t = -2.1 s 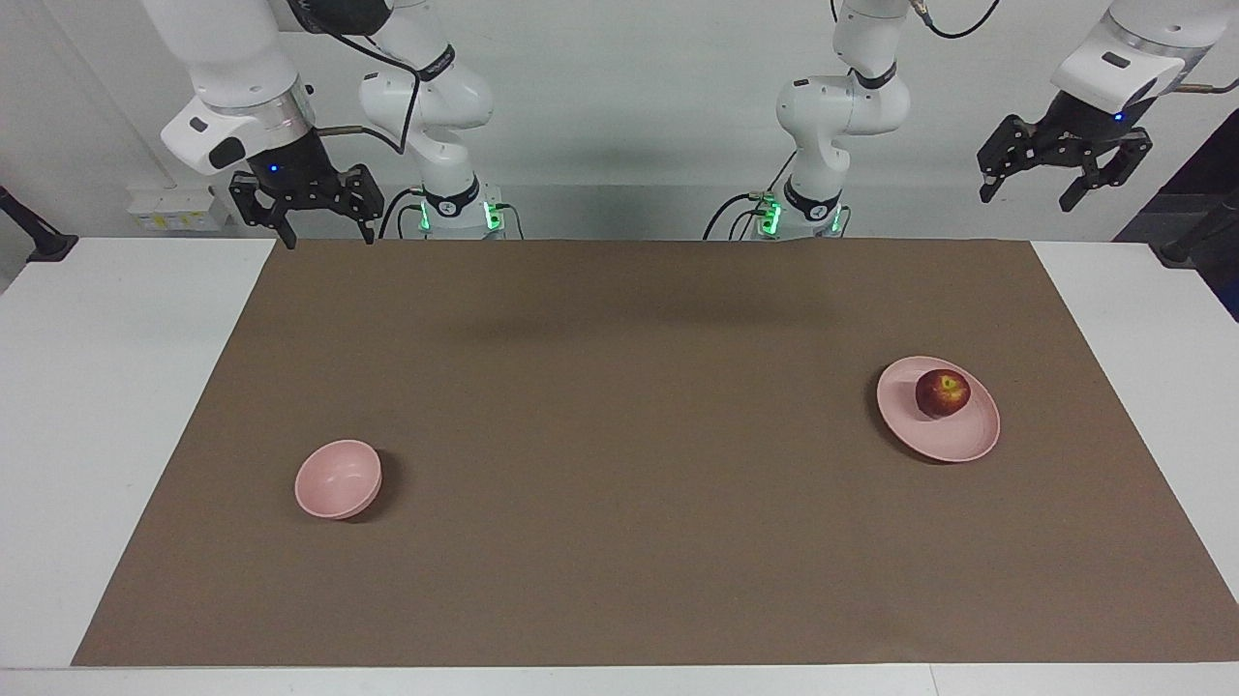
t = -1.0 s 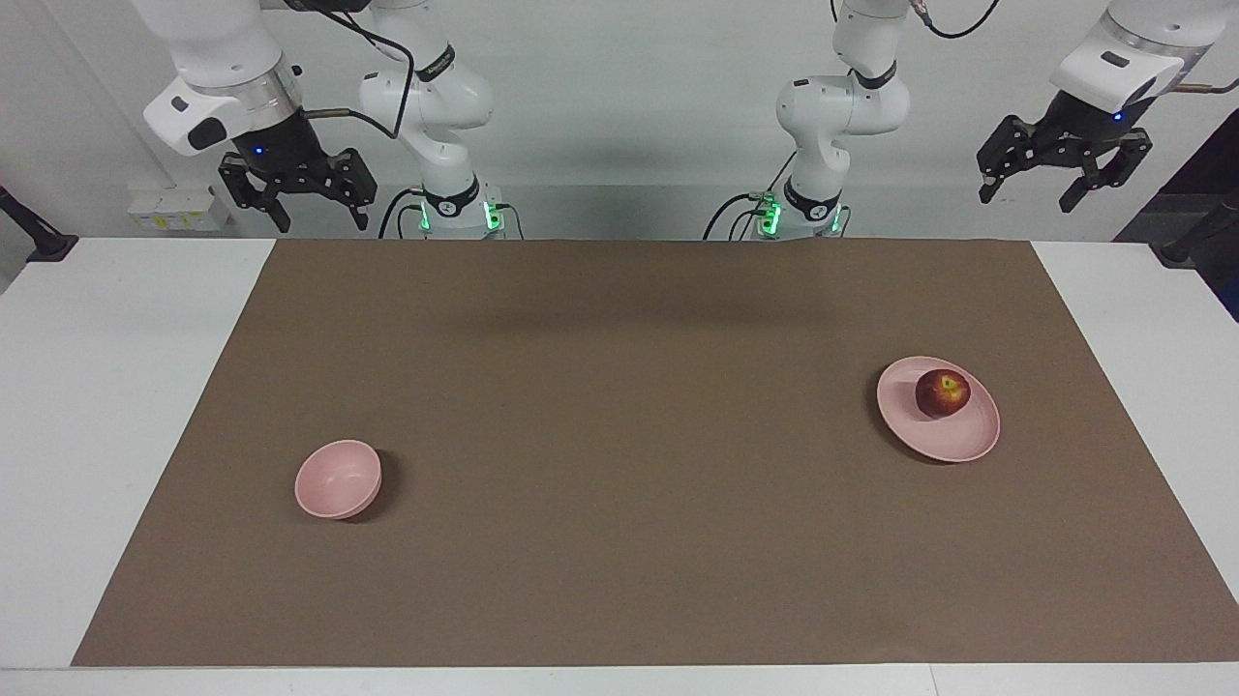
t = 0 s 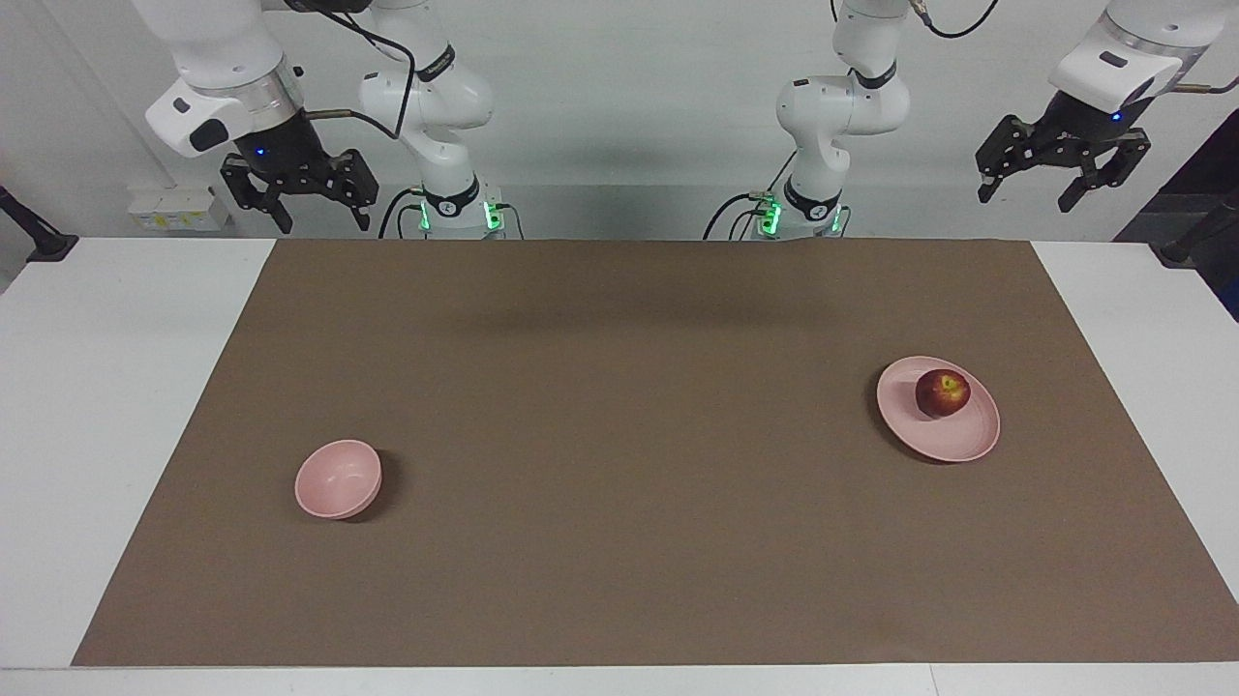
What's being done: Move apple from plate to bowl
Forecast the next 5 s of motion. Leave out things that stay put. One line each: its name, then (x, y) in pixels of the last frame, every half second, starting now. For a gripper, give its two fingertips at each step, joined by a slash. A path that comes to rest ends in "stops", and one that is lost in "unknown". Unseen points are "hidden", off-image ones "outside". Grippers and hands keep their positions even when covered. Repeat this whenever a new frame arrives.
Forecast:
red apple: (943, 392) (943, 392) (943, 392) (943, 392) (943, 392) (943, 392) (943, 392) (943, 393) (944, 396) (935, 396) (854, 379)
left gripper: (287, 232)/(364, 230) (287, 235)/(365, 233) (288, 238)/(368, 234) (305, 235)/(383, 230) (352, 233)/(422, 224) (422, 230)/(475, 226) (496, 236)/(518, 238) (558, 258)/(568, 254) (586, 285)/(594, 278) (601, 307)/(609, 299) (613, 322)/(621, 312)
right gripper: (983, 201)/(1063, 211) (981, 201)/(1061, 211) (977, 201)/(1059, 211) (969, 213)/(1049, 224) (951, 260)/(1024, 269) (928, 323)/(992, 331) (920, 368)/(979, 374) (920, 391)/(975, 395) (921, 395)/(974, 396) (910, 392)/(966, 393) (835, 367)/(886, 377)

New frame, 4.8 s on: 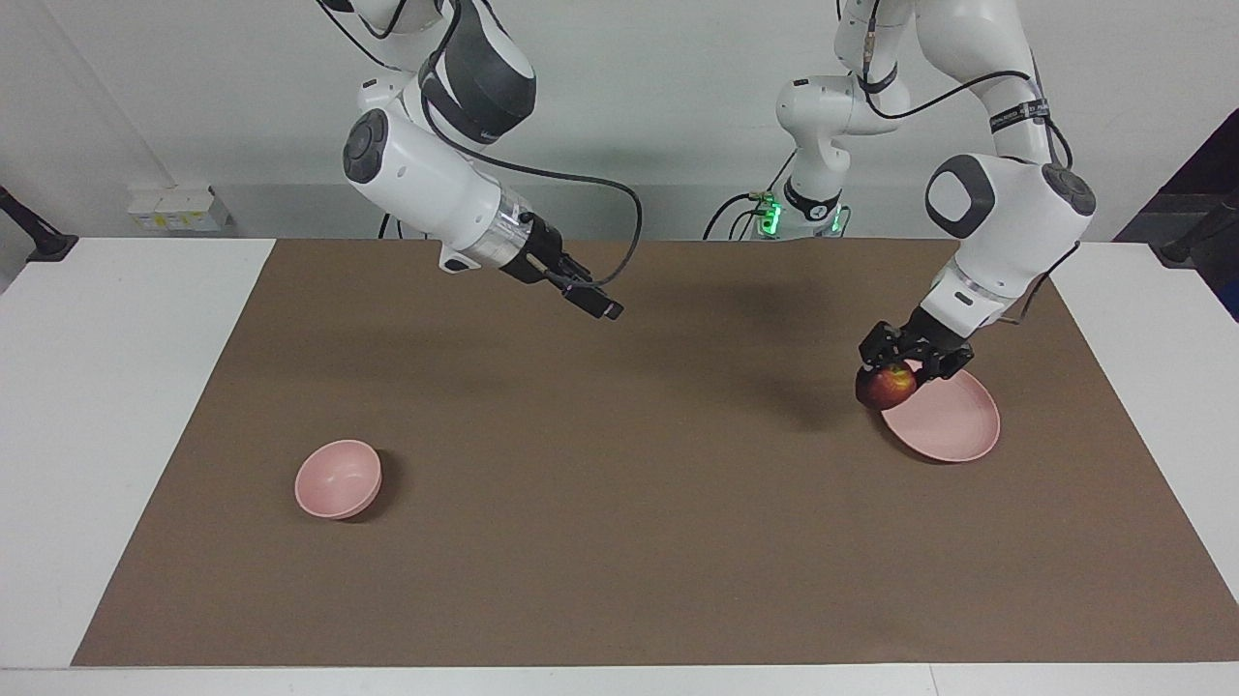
red apple: (887, 385) (788, 367) (729, 342) (695, 332) (679, 327) (671, 325) (670, 325) (666, 328) (640, 338) (575, 367) (488, 396)
left gripper: (612, 319)/(619, 309) (616, 329)/(625, 319) (629, 350)/(639, 341) (648, 367)/(660, 351) (659, 362)/(674, 337) (664, 360)/(679, 331) (664, 360)/(679, 331) (661, 363)/(676, 334) (638, 371)/(653, 343) (582, 394)/(593, 368) (497, 416)/(494, 395)
right gripper: (865, 375)/(918, 381) (774, 352)/(821, 369) (720, 327)/(762, 346) (688, 313)/(728, 335) (672, 305)/(707, 330) (665, 300)/(699, 331) (664, 296)/(700, 335) (679, 297)/(712, 345) (740, 322)/(787, 348) (835, 317)/(902, 336) (894, 268)/(970, 285)

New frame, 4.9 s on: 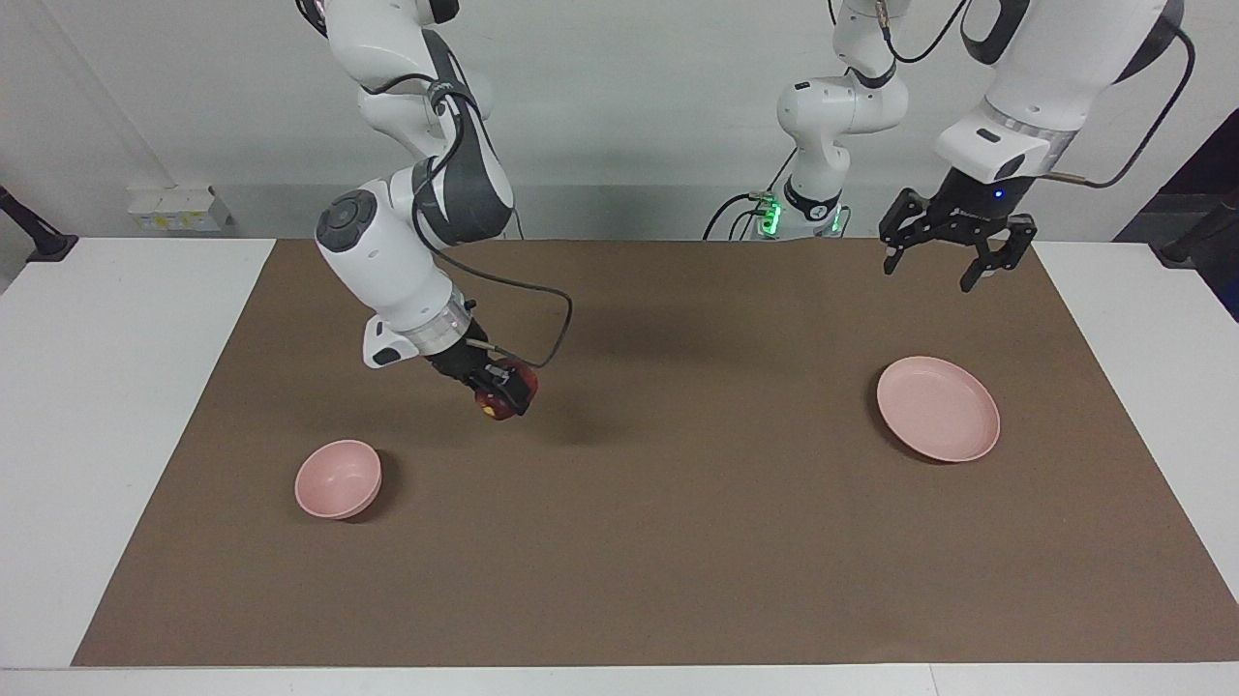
red apple: (505, 391) (413, 419) (321, 447) (328, 473) (342, 482) stops
left gripper: (517, 412)/(509, 389) (409, 434)/(428, 424) (302, 456)/(348, 458) (301, 470)/(358, 473) (299, 474)/(363, 474) (288, 447)/(357, 447) (275, 393)/(348, 394) (268, 323)/(341, 326) (274, 278)/(346, 283) (283, 263)/(356, 269) (283, 256)/(356, 262)
right gripper: (889, 273)/(964, 290) (920, 247)/(998, 262) (950, 222)/(1032, 234) stops

